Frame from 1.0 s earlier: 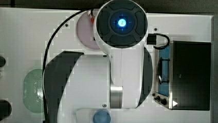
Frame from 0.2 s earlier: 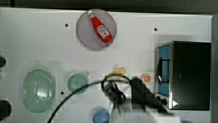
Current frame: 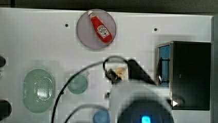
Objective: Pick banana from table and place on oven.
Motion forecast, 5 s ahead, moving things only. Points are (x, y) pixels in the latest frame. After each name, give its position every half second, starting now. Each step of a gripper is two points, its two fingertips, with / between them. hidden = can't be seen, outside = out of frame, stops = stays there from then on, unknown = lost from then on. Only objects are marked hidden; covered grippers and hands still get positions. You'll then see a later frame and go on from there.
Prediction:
peeled yellow banana: (116, 74) hidden (116, 74) hidden hidden (115, 67) (117, 61) (149, 61) (184, 61) (203, 66) (191, 69)
gripper: (131, 97)/(114, 78) (126, 81)/(115, 68) (125, 79)/(115, 67) (121, 77)/(112, 66) (114, 81)/(109, 76) (115, 79)/(111, 75) (118, 67)/(113, 62) (138, 61)/(133, 54) (178, 72)/(174, 65) (198, 81)/(195, 75) (192, 81)/(183, 69)

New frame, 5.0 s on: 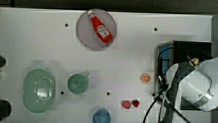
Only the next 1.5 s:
gripper: (192, 81)/(183, 70) (197, 83)/(183, 70) (176, 69)/(158, 55) (108, 63)/(86, 48)

